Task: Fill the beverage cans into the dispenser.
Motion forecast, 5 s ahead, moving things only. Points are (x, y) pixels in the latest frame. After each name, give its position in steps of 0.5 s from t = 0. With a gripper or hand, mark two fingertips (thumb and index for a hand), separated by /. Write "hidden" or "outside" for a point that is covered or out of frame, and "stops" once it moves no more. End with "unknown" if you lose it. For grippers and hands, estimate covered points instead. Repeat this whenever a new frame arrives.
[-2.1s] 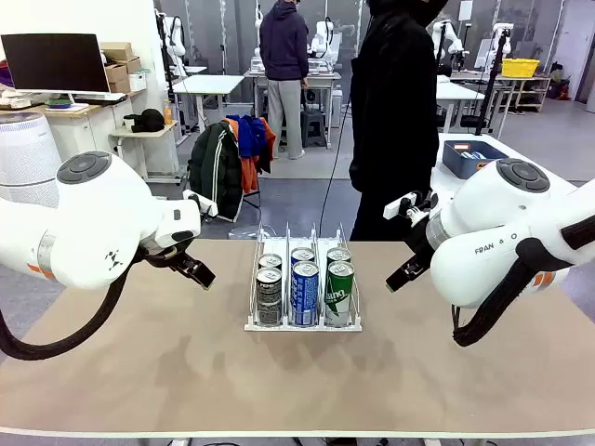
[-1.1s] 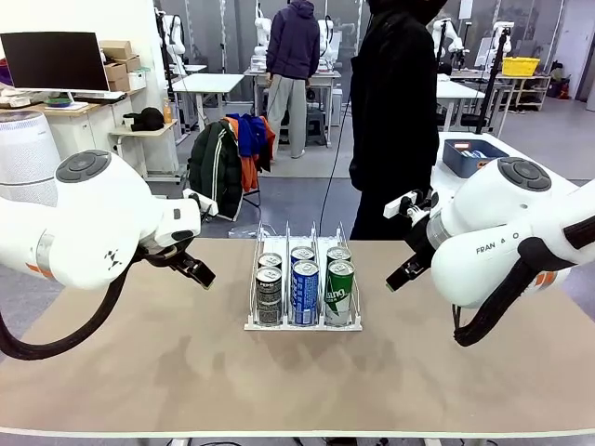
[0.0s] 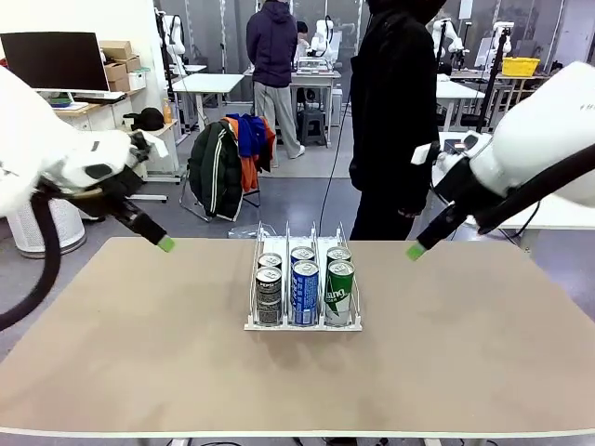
robot's left gripper: (173, 248)/(150, 229) (139, 229)/(120, 207) (142, 234)/(123, 211) (142, 234)/(123, 211) (142, 234)/(123, 211) (142, 234)/(124, 211) (136, 211)/(114, 189) (113, 129)/(83, 111) (105, 105)/(73, 86) (104, 102)/(72, 83) (122, 78)/(90, 69)
robot's right gripper: (428, 242)/(408, 257) (457, 189)/(447, 207) (451, 202)/(440, 220) (452, 201)/(442, 220) (452, 201)/(442, 220) (452, 201)/(442, 220) (454, 184)/(443, 203) (475, 114)/(466, 129) (498, 76)/(486, 88) (498, 76)/(486, 89) (506, 54)/(493, 64)

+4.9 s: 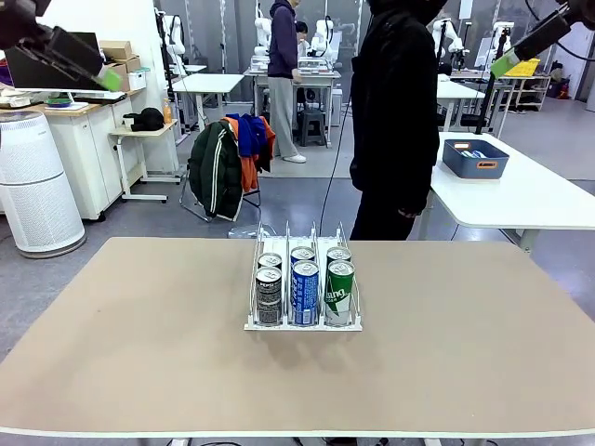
robot's left gripper: (117, 87)/(84, 75) (133, 63)/(103, 56) (133, 63)/(102, 55) (138, 59)/(113, 50) (137, 44)/(114, 37) (138, 37)/(116, 31) stops
robot's right gripper: (505, 62)/(491, 73) (522, 27)/(508, 35) (519, 29)/(505, 37) (519, 29)/(505, 37) (520, 29)/(505, 37) (520, 29)/(506, 37) (523, 29)/(512, 37) (523, 29)/(515, 38) (516, 21)/(511, 34) (516, 18)/(512, 31) (521, 15)/(515, 29)

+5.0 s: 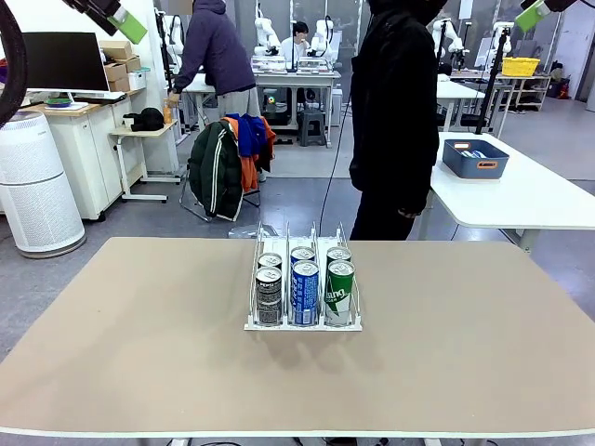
blue plastic bin with orange trim: (475, 159) (475, 159) (475, 159) (475, 159) (475, 159) (475, 159) (475, 159) (478, 144) (484, 119) (475, 107) (460, 106)
hand on the left: (413, 215)/(405, 216) (413, 215)/(405, 216) (413, 215)/(405, 216) (413, 215)/(405, 216) outside outside (488, 155)/(482, 166) (490, 139)/(490, 150) (492, 113)/(502, 123) (480, 99)/(486, 110) (457, 96)/(464, 109)

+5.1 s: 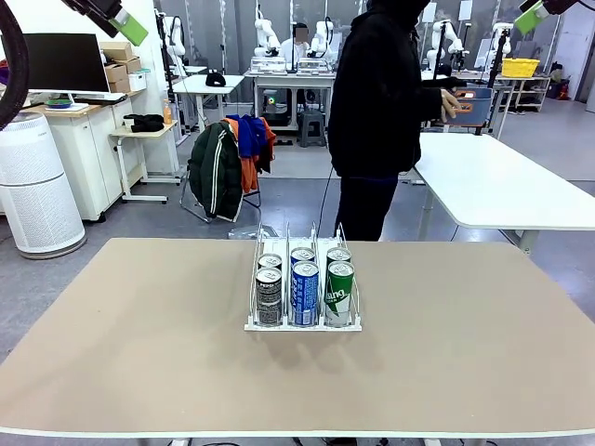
black Pepsi can with lime-green top: hidden hidden hidden hidden hidden hidden hidden (297, 149) (296, 151) (296, 154) (256, 133)
blue plastic bin with orange trim: (457, 106) (428, 120) (355, 131) (317, 136) (297, 145) (297, 146) (301, 151) (303, 157) (303, 160) (302, 163) (303, 154)
hand on the left: (452, 96)/(460, 109) (398, 111)/(404, 122) (308, 116)/(310, 133) (266, 118)/(263, 136) (249, 128)/(245, 141) (248, 129)/(244, 142) (251, 131)/(247, 145) (254, 135)/(249, 148) (269, 142)/(269, 151) (285, 149)/(289, 155) (261, 131)/(257, 143)
hand on the right: outside (436, 102)/(444, 110) (386, 112)/(395, 122) (358, 116)/(366, 127) (342, 125)/(349, 134) (342, 126)/(350, 135) (346, 131)/(354, 147) (349, 138)/(357, 163) (347, 136)/(357, 161) (346, 135)/(357, 160) (347, 128)/(358, 154)

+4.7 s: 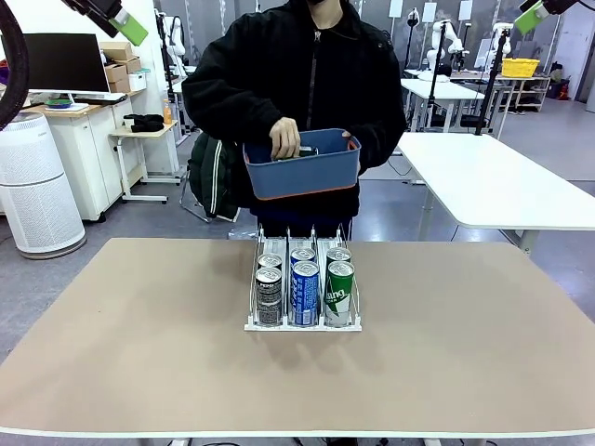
black Pepsi can with lime-green top: (296, 155) (230, 119) (178, 91) (179, 96) (181, 99) (180, 103) stops
blue plastic bin with orange trim: (302, 164) (304, 146) (305, 131) stops
hand on the left: (291, 151)/(297, 156) (241, 117)/(230, 134) (201, 91)/(176, 115) (201, 94)/(173, 113) (203, 99)/(176, 118) (203, 101)/(175, 121) stops
hand on the right: (346, 135)/(357, 160) (348, 123)/(358, 149) (350, 113)/(358, 140) (348, 110)/(357, 134) (352, 111)/(361, 140) (349, 112)/(357, 143) stops
robot's left gripper: (141, 39)/(120, 32) (141, 39)/(120, 32) (141, 39)/(120, 32) (141, 39)/(120, 32) (141, 39)/(120, 32) (141, 39)/(120, 32) (141, 41)/(119, 34) (149, 68)/(123, 56) (153, 65)/(132, 56) (160, 74)/(143, 65) (171, 84)/(154, 74)

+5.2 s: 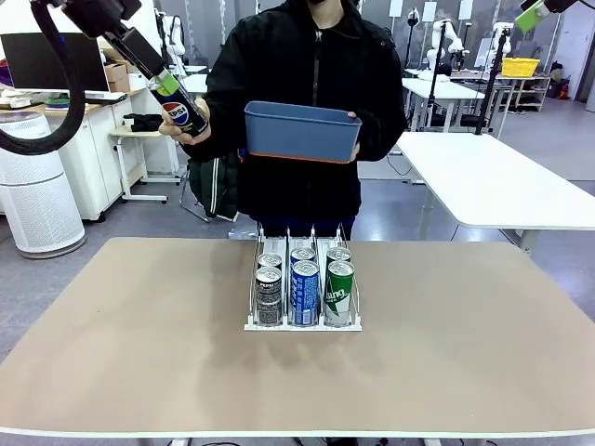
hand on the left: (201, 101)/(173, 124) (198, 100)/(171, 122) (199, 102)/(171, 124) (201, 105)/(173, 127) (201, 106)/(173, 129) (201, 107)/(173, 129) (201, 106)/(174, 128) (200, 107)/(173, 129) (200, 106)/(173, 131) (211, 98)/(147, 133) (202, 86)/(150, 127)
robot's left gripper: (175, 89)/(159, 78) (179, 97)/(164, 86) (181, 103)/(166, 92) (181, 103)/(179, 102) (181, 104)/(172, 98) stops

